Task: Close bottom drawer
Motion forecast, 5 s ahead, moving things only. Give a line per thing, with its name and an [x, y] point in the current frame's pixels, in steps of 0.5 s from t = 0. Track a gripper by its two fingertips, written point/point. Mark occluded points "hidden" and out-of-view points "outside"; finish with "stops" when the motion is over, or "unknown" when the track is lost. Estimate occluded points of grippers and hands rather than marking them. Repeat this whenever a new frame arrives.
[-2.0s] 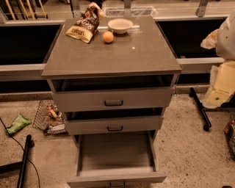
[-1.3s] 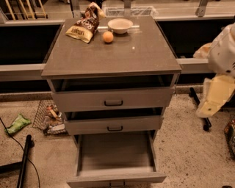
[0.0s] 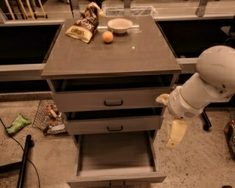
robot gripper with cream fingers: [157, 100]/[169, 147] [148, 119]/[161, 162] [142, 134]/[155, 174] [139, 141]/[151, 179] [136, 147]/[146, 184] [132, 157]/[143, 186] [128, 167]/[140, 187] [129, 178]/[136, 187] [130, 187]/[133, 187] [129, 187]/[132, 187] [128, 185]/[133, 187]

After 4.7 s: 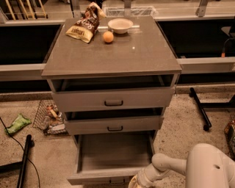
grey drawer with black handle: [116, 159] [116, 158] [116, 157] [116, 155] [116, 151] [116, 150] [116, 149] [115, 147] [115, 147] [115, 146] [115, 144]
robot gripper with cream fingers: [129, 187]/[132, 187] [128, 183]/[134, 187] [127, 178]/[135, 187] [127, 171]/[137, 187] [127, 163]/[136, 187] [128, 164]/[131, 174] [129, 163]/[129, 167] [130, 160]/[130, 162] [130, 158]/[130, 161] [130, 156]/[131, 163] [131, 149]/[132, 172]

